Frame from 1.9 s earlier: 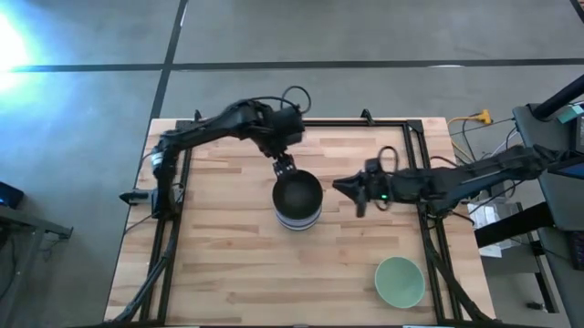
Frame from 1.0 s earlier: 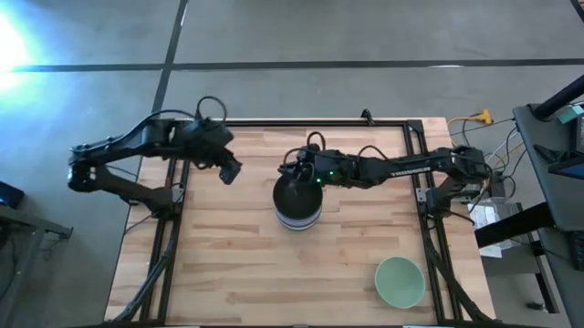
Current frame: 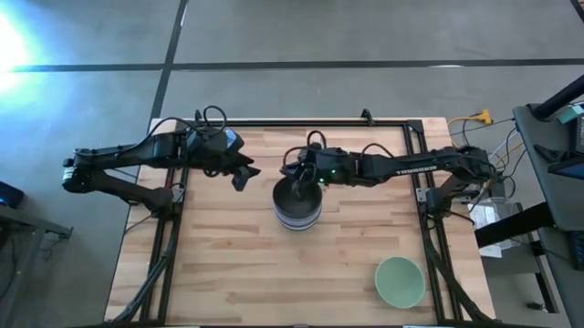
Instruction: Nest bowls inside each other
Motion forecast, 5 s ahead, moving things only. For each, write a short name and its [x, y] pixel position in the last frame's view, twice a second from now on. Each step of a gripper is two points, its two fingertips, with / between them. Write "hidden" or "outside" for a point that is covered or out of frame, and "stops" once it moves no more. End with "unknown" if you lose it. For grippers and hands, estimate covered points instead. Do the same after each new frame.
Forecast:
green bowl: [400, 282] [400, 282] [400, 282] [400, 282] [400, 282] [400, 282] [401, 286] [344, 236] [304, 190] [297, 191] [299, 194]
robot's left gripper: [254, 161]/[261, 170] [254, 160]/[260, 169] [253, 162]/[259, 171] [255, 164]/[261, 174] [257, 166]/[263, 175] [257, 167]/[263, 176] [257, 167]/[263, 176] [257, 166]/[263, 175] [243, 165]/[249, 174] [241, 171]/[244, 183] [248, 175]/[252, 188]
robot's right gripper: [280, 172]/[282, 170] [286, 212]/[287, 209] [312, 199]/[313, 196] [383, 228]/[385, 224] [395, 257]/[397, 248] [394, 264]/[393, 255] [394, 264]/[394, 263] [350, 220]/[350, 220] [313, 171]/[313, 171] [303, 172]/[303, 172] [308, 168]/[308, 168]

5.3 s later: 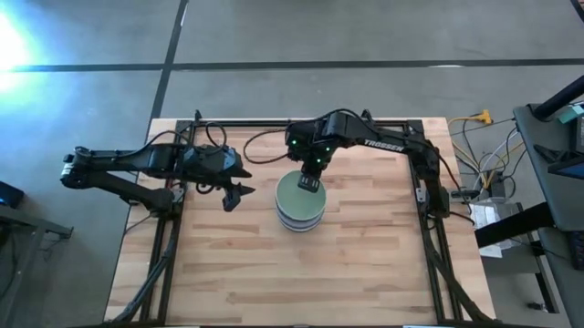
robot's left gripper: [252, 176]/[255, 189] [252, 176]/[255, 189] [252, 178]/[255, 191] [252, 178]/[255, 191] [252, 178]/[255, 191] [252, 177]/[255, 190] [252, 177]/[255, 190] [254, 177]/[256, 190] [276, 185]/[276, 198] [290, 187]/[292, 196] [271, 168]/[272, 178]
robot's right gripper: [306, 176]/[306, 176] [301, 179]/[303, 171] [303, 170]/[304, 169] [304, 172]/[304, 172] [302, 192]/[302, 192] [301, 212]/[301, 212] [304, 213]/[304, 213] [301, 209]/[301, 209] [313, 190]/[313, 190] [318, 192]/[318, 192] [324, 180]/[324, 180]

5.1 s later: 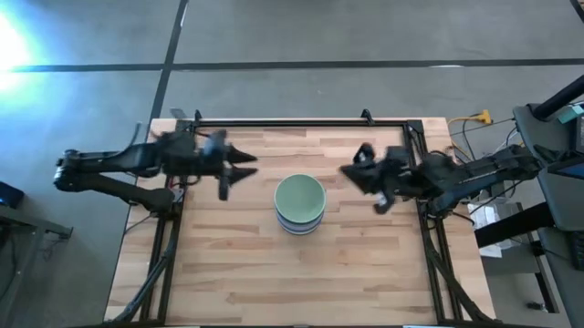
robot's left gripper: [260, 160]/[261, 170] [196, 130]/[196, 137] [166, 124]/[165, 131] [195, 139]/[195, 144] [216, 161]/[213, 166] [232, 181]/[231, 186] [235, 186]/[235, 190] stops
robot's right gripper: [337, 169]/[337, 169] [409, 125]/[409, 125] [456, 111]/[456, 111] [435, 125]/[435, 125] [404, 153]/[404, 153] [384, 166]/[384, 166] [376, 172]/[376, 172] stops

